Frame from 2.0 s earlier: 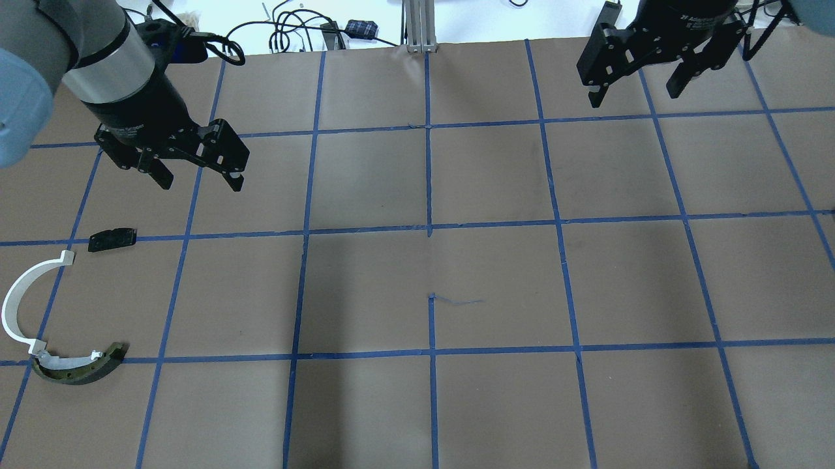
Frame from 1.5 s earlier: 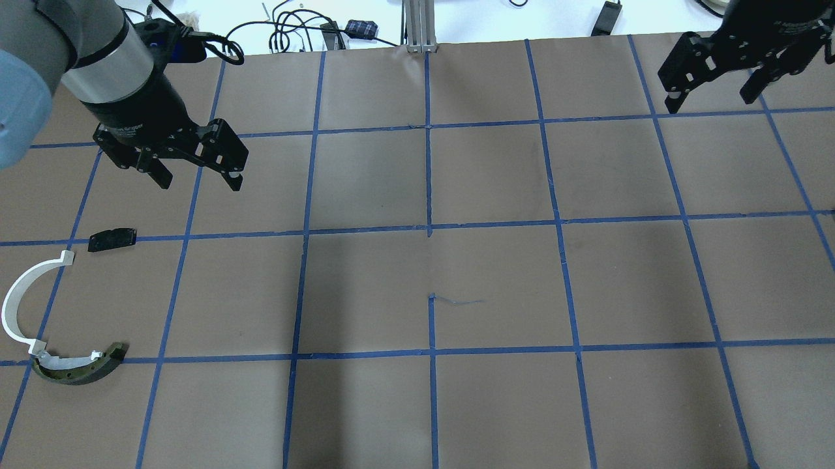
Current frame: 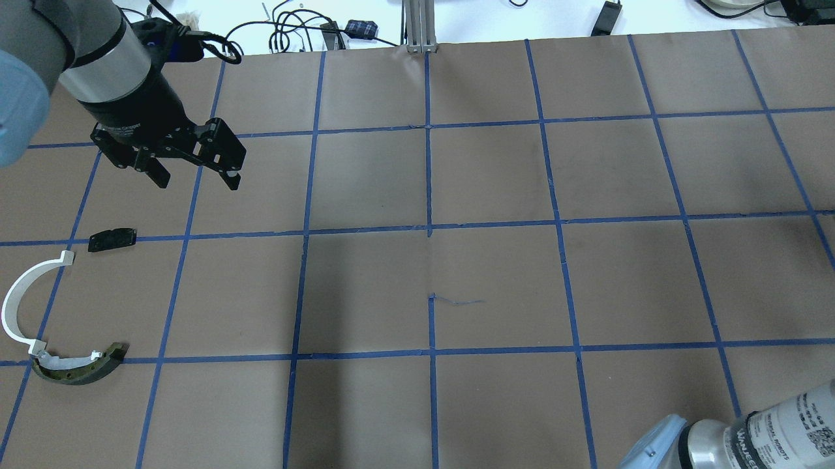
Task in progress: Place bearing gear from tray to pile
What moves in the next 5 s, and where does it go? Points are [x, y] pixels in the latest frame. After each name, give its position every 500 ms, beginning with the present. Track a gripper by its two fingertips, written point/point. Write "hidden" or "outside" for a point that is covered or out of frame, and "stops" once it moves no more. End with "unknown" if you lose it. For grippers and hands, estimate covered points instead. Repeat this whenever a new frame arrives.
small black bearing gear: hidden hidden hidden hidden hidden hidden hidden hidden [623, 194] [502, 188] hidden
robot's right gripper: outside outside outside outside outside outside outside outside [639, 190]/[649, 182] [474, 207]/[486, 204] [413, 249]/[426, 247]

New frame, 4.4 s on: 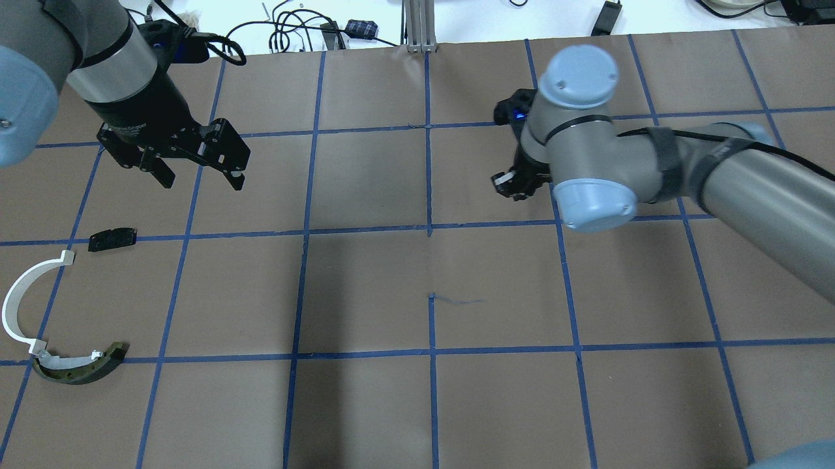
small black bearing gear: [502, 188] hidden [395, 257] [395, 257] [395, 257] [395, 257] [395, 257] [395, 256] [395, 254] [394, 253] [337, 213]
robot's left gripper: [205, 202]/[261, 202] [205, 202]/[261, 201] [200, 201]/[256, 201] [226, 193]/[280, 191] [323, 205]/[372, 203] [377, 226]/[422, 228] [395, 244]/[436, 248] [400, 251]/[435, 255] [405, 257]/[429, 260] [410, 253]/[421, 254] [355, 212]/[366, 212]
robot's right gripper: [514, 198]/[526, 193] [415, 241]/[427, 239] [424, 224]/[458, 220] [594, 140]/[648, 131] [823, 145]/outside outside outside outside outside outside outside

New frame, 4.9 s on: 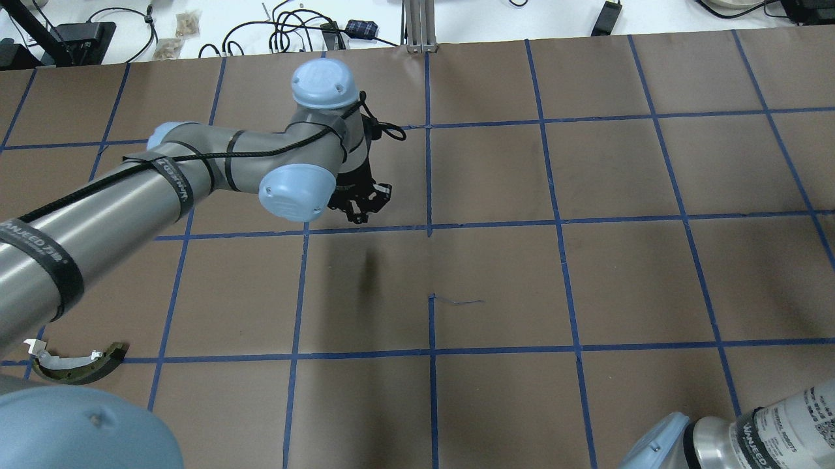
small black bearing gear: [357, 219] [232, 181] [110, 223] [73, 267] [78, 282] [80, 291] [83, 296] [85, 298] [85, 298] [85, 298] hidden
robot's left gripper: [371, 221]/[382, 222] [257, 189]/[268, 187] [140, 239]/[151, 238] [121, 282]/[131, 280] [130, 293]/[139, 291] [127, 300]/[137, 298] [111, 302]/[141, 297] [132, 232]/[172, 232] [273, 191]/[315, 186] [367, 216]/[411, 212] [402, 237]/[446, 234]
robot's right gripper: outside outside [661, 169]/[675, 166] [488, 214]/[500, 209] [434, 248]/[445, 243] [434, 240]/[451, 233] [492, 159]/[541, 141] [572, 111]/[636, 90] [569, 104]/[640, 89] [575, 120]/[647, 110] [577, 130]/[648, 117]

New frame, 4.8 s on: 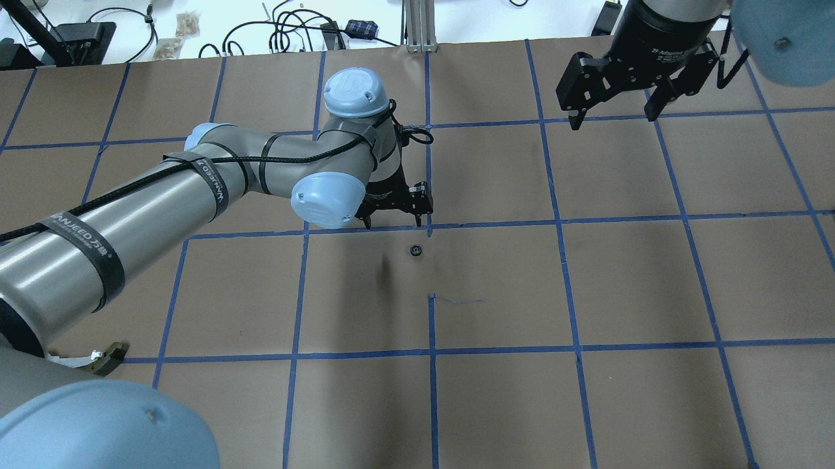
small black bearing gear: [415, 250] [415, 250] [415, 250] [415, 250] [409, 242] [318, 204] [195, 198] [115, 225] [97, 261] [89, 291] [93, 297]
robot's left gripper: [392, 229]/[436, 226] [410, 245]/[454, 243] [417, 254]/[452, 253] [426, 255]/[444, 254] [426, 247]/[437, 247] [348, 210]/[358, 209] [225, 210]/[236, 209] [136, 254]/[147, 253] [138, 288]/[148, 287] [135, 300]/[145, 298] [136, 302]/[146, 301]

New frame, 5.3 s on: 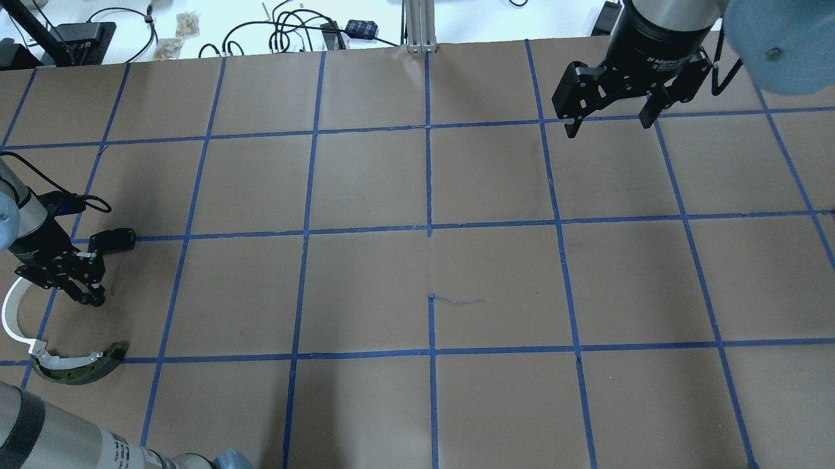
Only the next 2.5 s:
robot's left gripper: [129, 302]/[152, 299] [114, 280]/[153, 275] [146, 207]/[190, 203] [176, 166]/[227, 166] [205, 177]/[261, 177] [212, 195]/[269, 193]

